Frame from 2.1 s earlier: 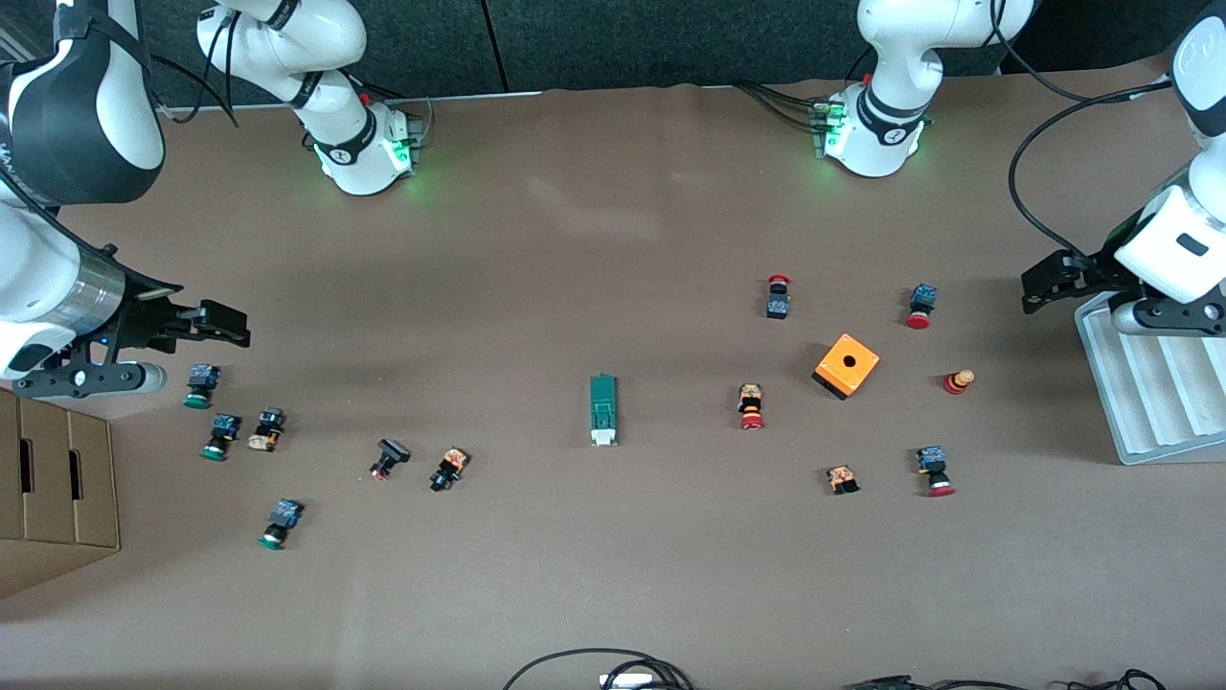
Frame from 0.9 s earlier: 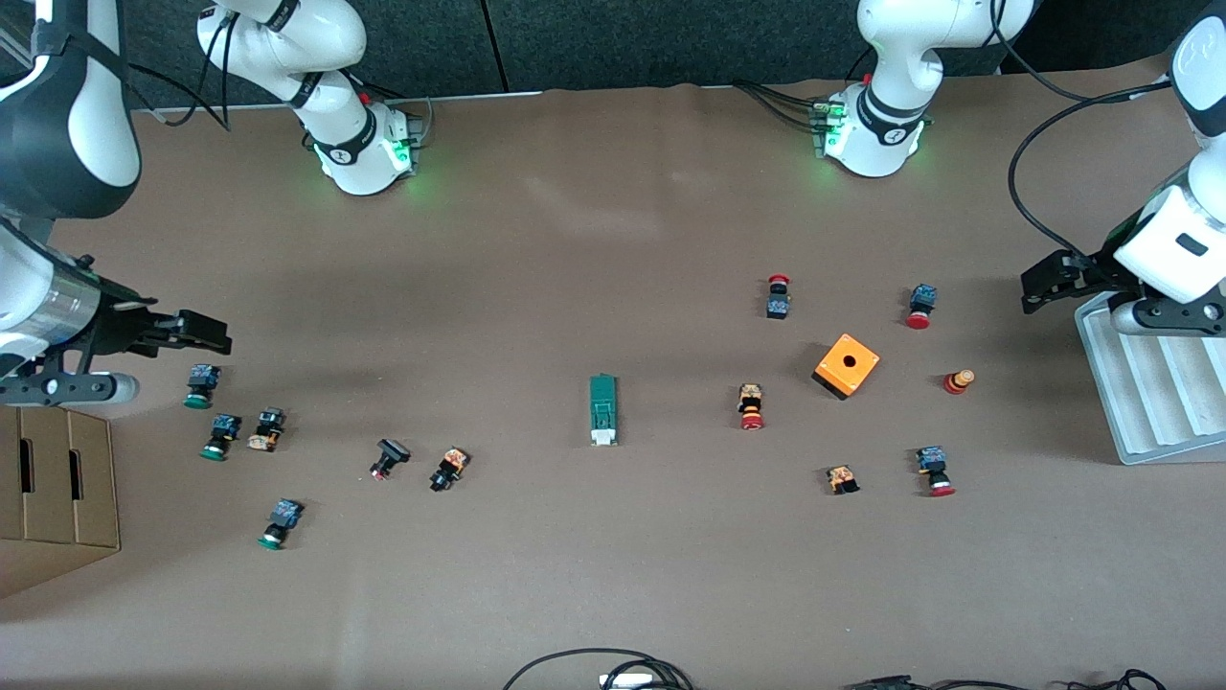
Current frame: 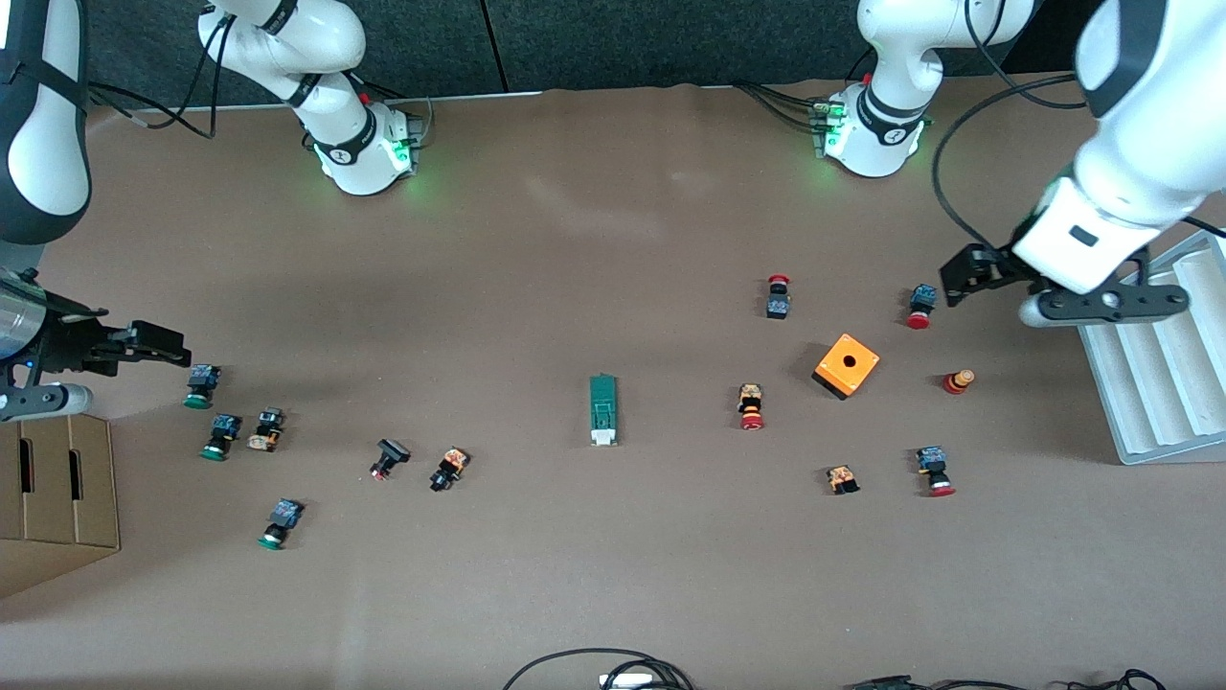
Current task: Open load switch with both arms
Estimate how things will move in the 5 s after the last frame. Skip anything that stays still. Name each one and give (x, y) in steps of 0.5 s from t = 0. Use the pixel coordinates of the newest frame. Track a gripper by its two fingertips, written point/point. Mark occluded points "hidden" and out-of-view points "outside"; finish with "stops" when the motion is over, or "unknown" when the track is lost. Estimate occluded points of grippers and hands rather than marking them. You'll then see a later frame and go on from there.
robot's left gripper: (954, 302)/(1031, 298) (824, 279)/(896, 265) (722, 299)/(788, 280) (648, 328)/(708, 306) (589, 343)/(645, 326) (569, 364)/(622, 353) (575, 387)/(624, 379) (580, 390)/(622, 386) (590, 393)/(616, 391) stops
robot's right gripper: (120, 370)/(187, 361) (123, 366)/(189, 365) (122, 364)/(188, 364) (127, 365)/(190, 364) (149, 370)/(168, 366) (156, 369)/(164, 368) (131, 373)/(186, 362) stops

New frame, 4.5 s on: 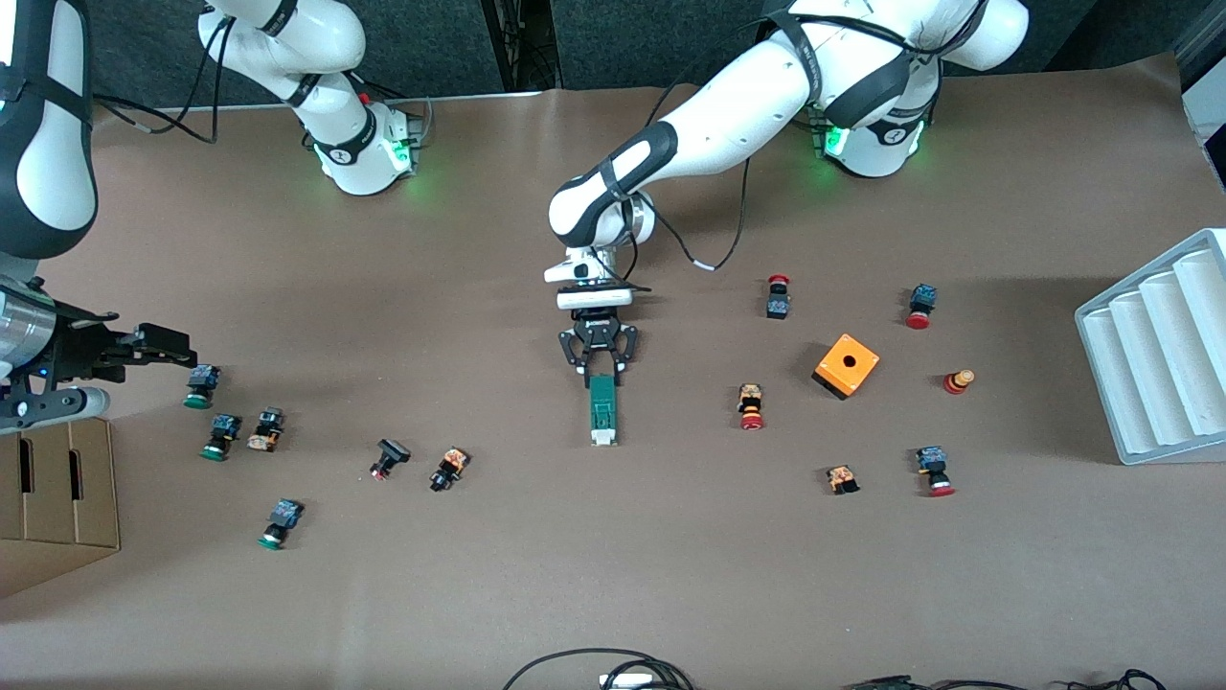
robot's right gripper: (127, 375)/(193, 362) (128, 376)/(193, 362) (128, 376)/(194, 362) (132, 376)/(197, 362) (206, 393)/(272, 370) (288, 404)/(351, 373) (304, 416)/(366, 383) (353, 425)/(412, 386) (392, 433)/(447, 390) (432, 467)/(478, 418) (499, 469)/(536, 419)

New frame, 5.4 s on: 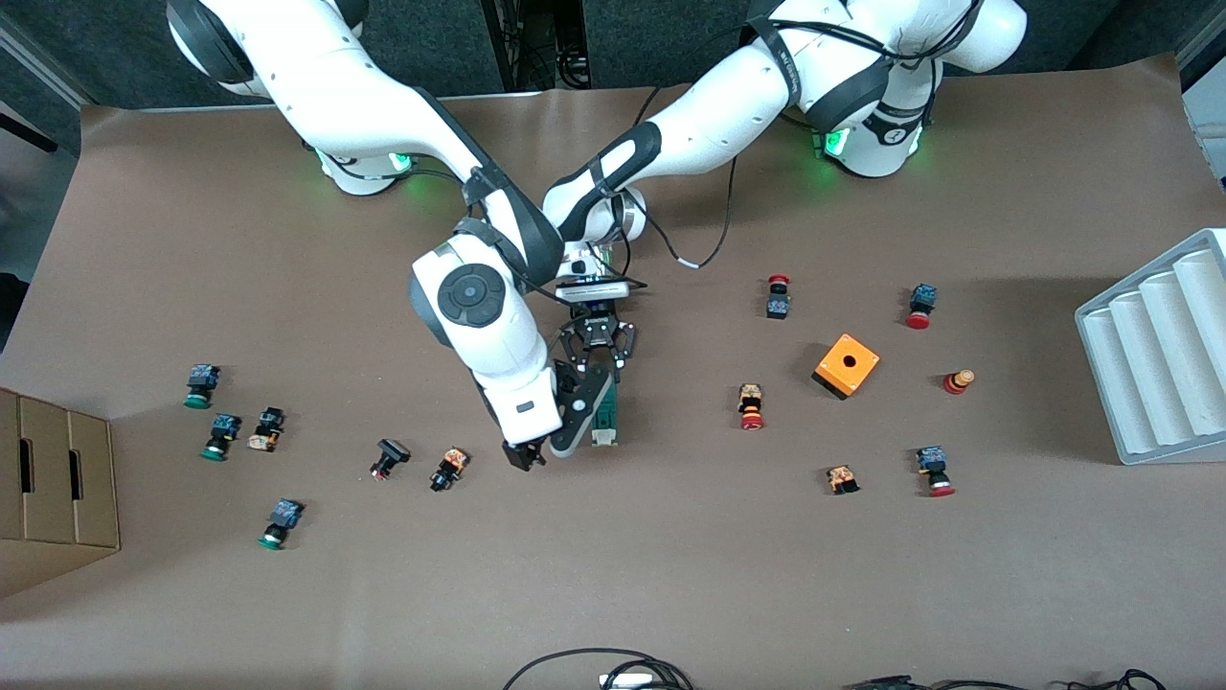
robot's right gripper: (541, 460)/(570, 410) (559, 470)/(577, 419) (586, 463)/(598, 414) (589, 463)/(600, 415) (595, 456)/(607, 409) (598, 453)/(609, 406) (602, 449)/(612, 403) (603, 449)/(614, 403) (607, 450)/(617, 405) stops

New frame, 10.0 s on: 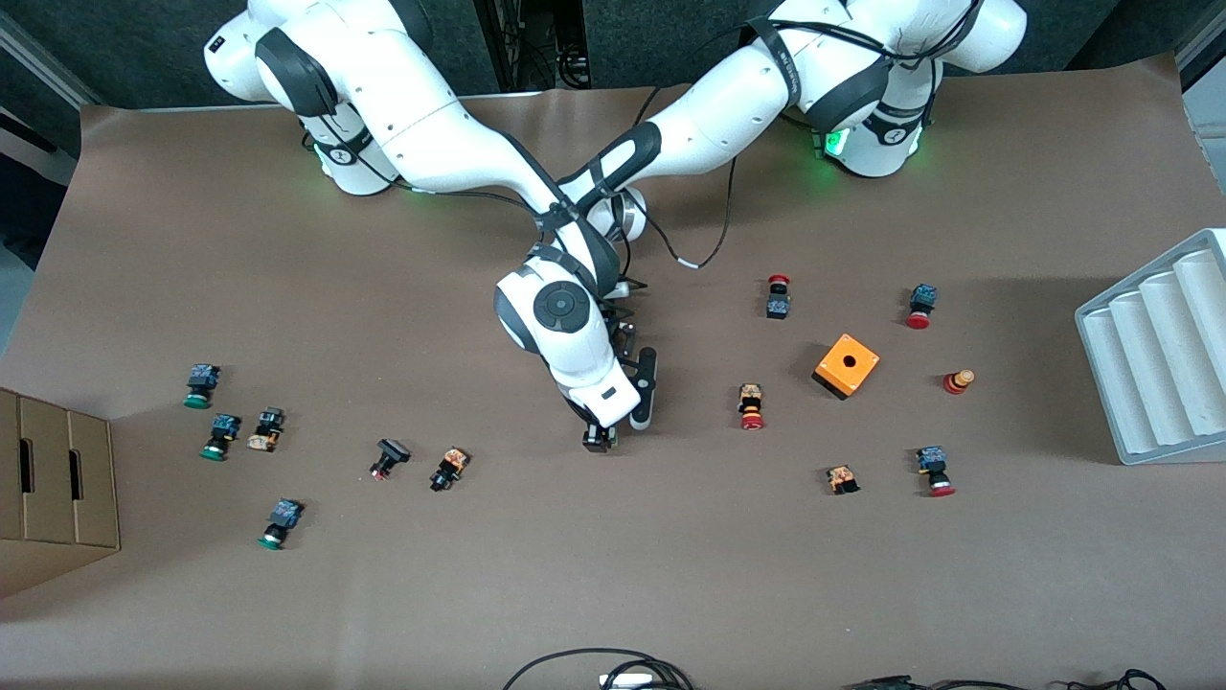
robot's right gripper: (606, 445)/(610, 414) (600, 445)/(605, 414) (599, 444)/(603, 414) (599, 443)/(604, 413) (599, 442)/(604, 413) (599, 440)/(603, 411) (599, 436)/(603, 407) (599, 433)/(603, 404) (599, 425)/(603, 396) (595, 419)/(599, 390) (592, 413)/(596, 384)

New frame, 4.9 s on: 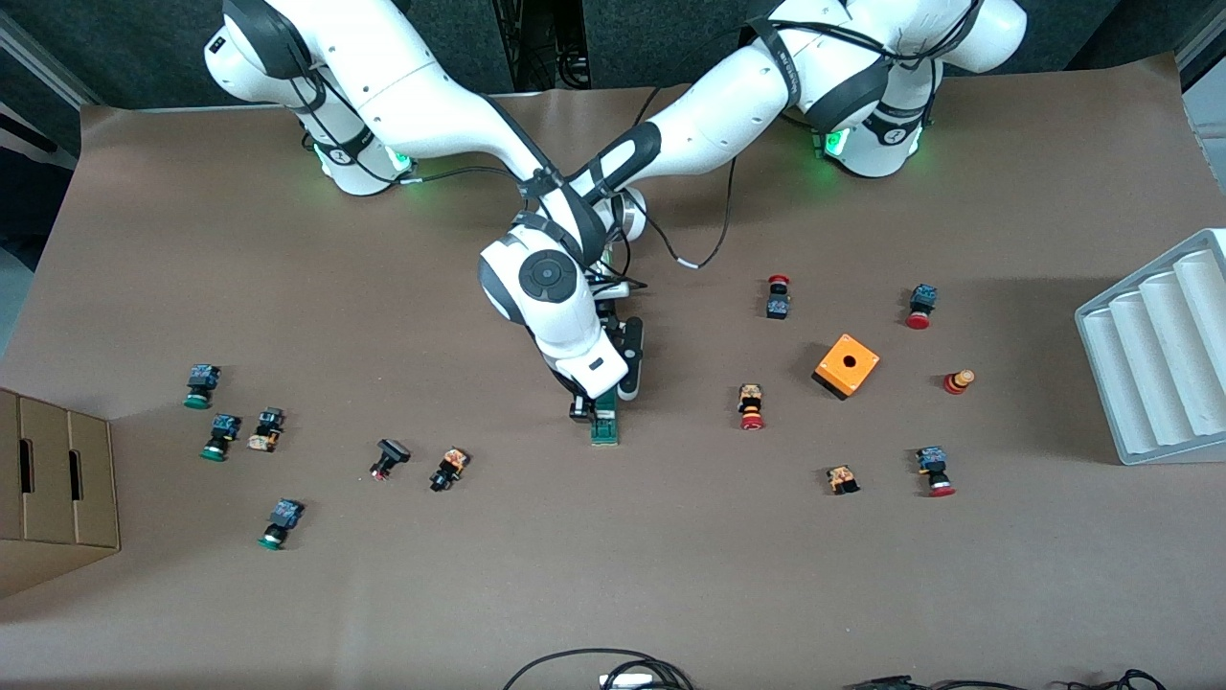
robot's right gripper: (592, 415)/(596, 386) (595, 406)/(598, 379) (600, 400)/(602, 374) stops

